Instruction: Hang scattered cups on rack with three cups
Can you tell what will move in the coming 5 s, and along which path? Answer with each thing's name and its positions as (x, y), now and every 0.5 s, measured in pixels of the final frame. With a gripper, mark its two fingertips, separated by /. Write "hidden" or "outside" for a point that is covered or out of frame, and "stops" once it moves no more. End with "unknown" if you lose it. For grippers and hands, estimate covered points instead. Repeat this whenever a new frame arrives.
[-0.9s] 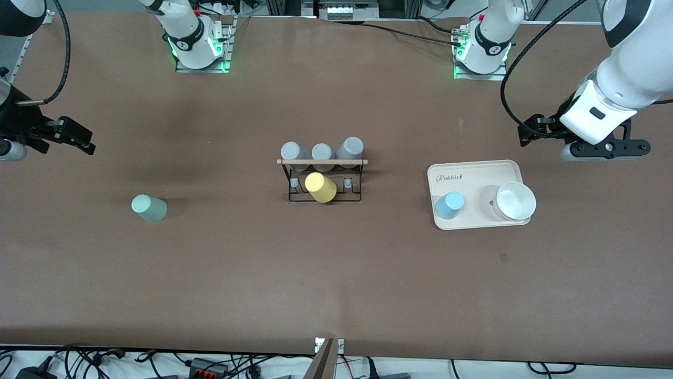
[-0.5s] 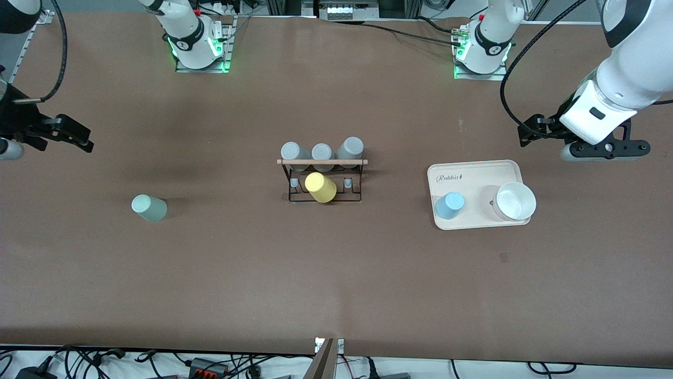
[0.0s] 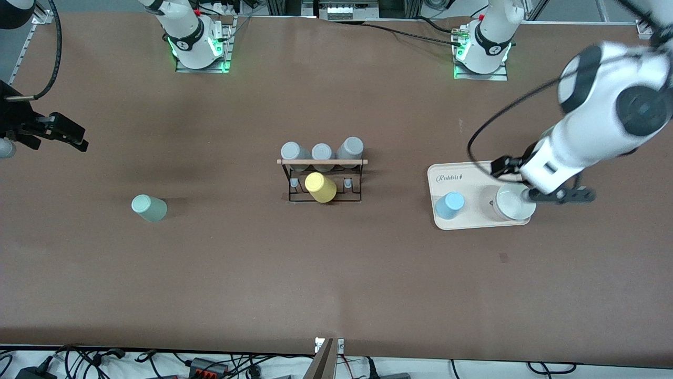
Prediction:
light blue cup: (450, 204) (450, 204) hidden hidden hidden (453, 204) (455, 184) (435, 173) (388, 187) (354, 194) (349, 191)
robot's left gripper: (495, 174)/(532, 174) (453, 193)/(484, 196) (445, 199)/(474, 202) (442, 200)/(470, 202) (445, 201)/(464, 202) (449, 203)/(469, 204) (471, 165)/(495, 168) (399, 169)/(421, 176) (364, 184)/(385, 192) (355, 181)/(376, 191) (351, 175)/(371, 185)
robot's right gripper: (39, 145)/(83, 147) (39, 147)/(83, 149) (42, 148)/(89, 150) (48, 149)/(91, 151) (45, 148)/(87, 151) (49, 148)/(90, 151) (53, 151)/(94, 154) (87, 186)/(122, 188) (121, 207)/(151, 207) (127, 205)/(156, 204) (131, 206)/(151, 205)

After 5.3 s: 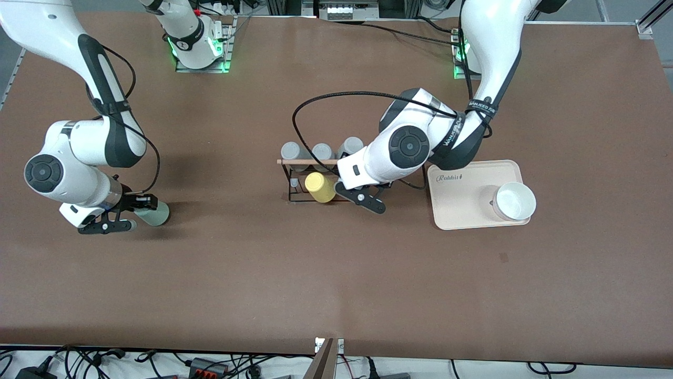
mint green cup: (151, 211) (172, 206) (228, 195) (269, 183) (284, 184) (291, 187) stops
robot's left gripper: (346, 171)/(366, 181) (346, 171)/(364, 181) (348, 174)/(369, 185) (380, 176)/(411, 191) (475, 170)/(513, 179) (477, 159)/(515, 161) (486, 161)/(525, 162) (495, 164)/(533, 163) stops
robot's right gripper: (132, 208)/(152, 207) (152, 202)/(173, 202) (208, 188)/(230, 190) (253, 172)/(275, 176) (269, 172)/(290, 177) (275, 177)/(295, 181) (281, 181)/(301, 185) (279, 181)/(301, 186) (249, 185)/(283, 190) (138, 187)/(177, 193) (67, 170)/(110, 171)

